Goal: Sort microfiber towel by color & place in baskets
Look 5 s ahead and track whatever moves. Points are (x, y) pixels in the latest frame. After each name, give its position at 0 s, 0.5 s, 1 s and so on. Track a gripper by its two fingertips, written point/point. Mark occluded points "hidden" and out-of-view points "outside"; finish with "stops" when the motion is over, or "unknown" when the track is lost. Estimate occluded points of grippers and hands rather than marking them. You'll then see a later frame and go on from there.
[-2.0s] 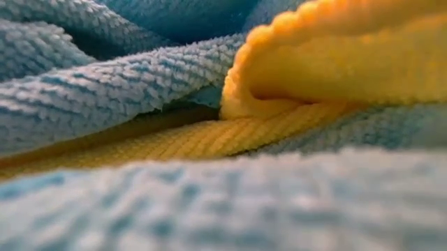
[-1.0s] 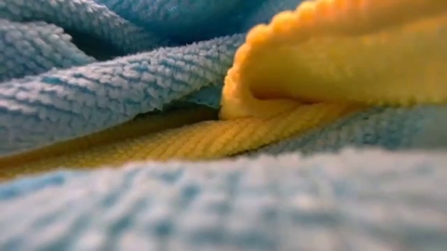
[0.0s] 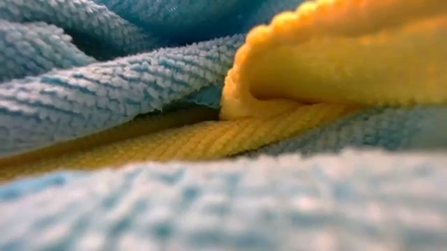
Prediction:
light blue microfiber towel: (119, 61) (119, 61) (119, 61) (119, 61) (119, 61) (119, 61) (130, 58) (159, 50) (187, 42) (202, 43) (214, 47)

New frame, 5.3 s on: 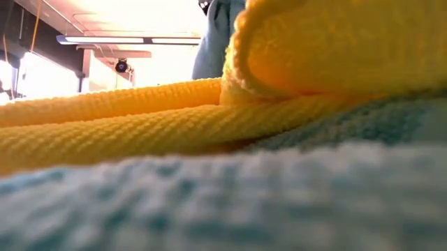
light blue microfiber towel: (221, 49) (218, 48) (218, 48) (226, 55) (236, 64) hidden hidden hidden hidden hidden hidden
left gripper: (225, 4)/(228, 1) (228, 5)/(230, 2) (227, 7)/(230, 3) (209, 28)/(211, 22) (177, 53)/(178, 45) (163, 45)/(165, 38) (164, 48)/(167, 42) (163, 50)/(167, 44) stops

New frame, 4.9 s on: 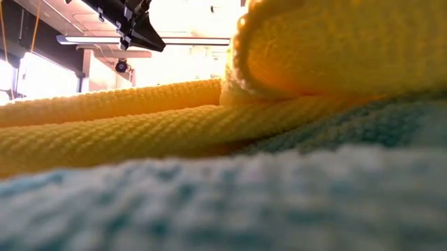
left gripper: (162, 52)/(166, 45) (162, 52)/(166, 45) (163, 50)/(167, 43) (166, 47)/(169, 40) (166, 47)/(170, 39) (166, 47)/(170, 39) (166, 46)/(170, 38) (168, 43)/(172, 36) (155, 63)/(159, 58) (141, 101)/(148, 98) (138, 115)/(146, 113)

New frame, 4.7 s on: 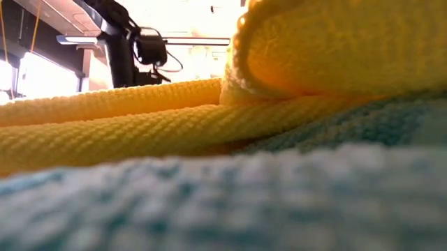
yellow microfiber towel: hidden hidden hidden hidden hidden hidden hidden (167, 79) (202, 37) (207, 39) (201, 44)
left gripper: (140, 119)/(148, 116) (136, 112)/(145, 110) (138, 95)/(146, 93) (148, 64)/(154, 62) (138, 74)/(146, 72) (119, 121)/(133, 119) (121, 131)/(127, 130) (153, 74)/(158, 71) (184, 31)/(190, 25) (195, 26)/(200, 21) (190, 34)/(195, 28)
right gripper: outside outside outside outside outside outside outside outside (208, 3)/(212, 8) (198, 13)/(208, 21) (200, 15)/(209, 22)

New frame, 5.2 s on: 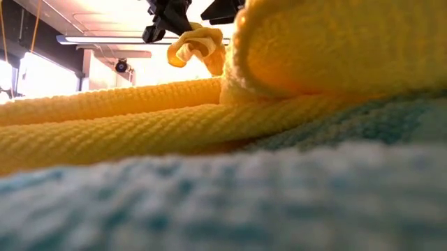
yellow microfiber towel: (199, 47) (210, 38) (211, 39) (218, 48) (228, 60) hidden hidden hidden hidden hidden hidden
left gripper: (189, 37)/(193, 31) (204, 18)/(208, 12) (203, 19)/(210, 12) (186, 37)/(193, 30) (163, 54)/(167, 46) (149, 42)/(151, 34) (139, 31)/(140, 22) (138, 32)/(139, 23) (137, 32)/(138, 23) (135, 35)/(137, 26) (133, 39)/(136, 30)
right gripper: (201, 16)/(210, 23) (198, 31)/(202, 36) (201, 39)/(205, 43) (219, 46)/(223, 49) (239, 61)/(243, 63) (242, 101)/(248, 102) (243, 128)/(250, 130) (241, 127)/(250, 128) (238, 125)/(250, 126) (240, 111)/(252, 112) (243, 89)/(255, 90)

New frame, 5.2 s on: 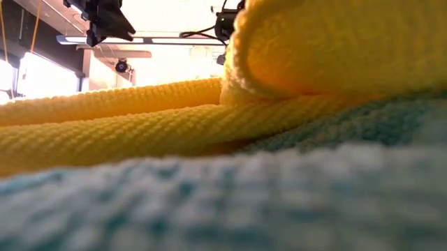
teal green microfiber towel: hidden hidden hidden hidden hidden (158, 84) (197, 62) (226, 54) (234, 48) hidden hidden
left gripper: (133, 40)/(135, 32) (134, 71)/(137, 64) (134, 108)/(143, 103) (135, 132)/(144, 130) (138, 138)/(144, 135) (146, 77)/(151, 73) (192, 35)/(198, 30) (230, 21)/(236, 15) (247, 15)/(252, 9) (247, 15)/(251, 6) (242, 19)/(247, 7)
right gripper: (244, 80)/(256, 82) (256, 61)/(266, 62) outside outside outside outside outside outside outside outside outside

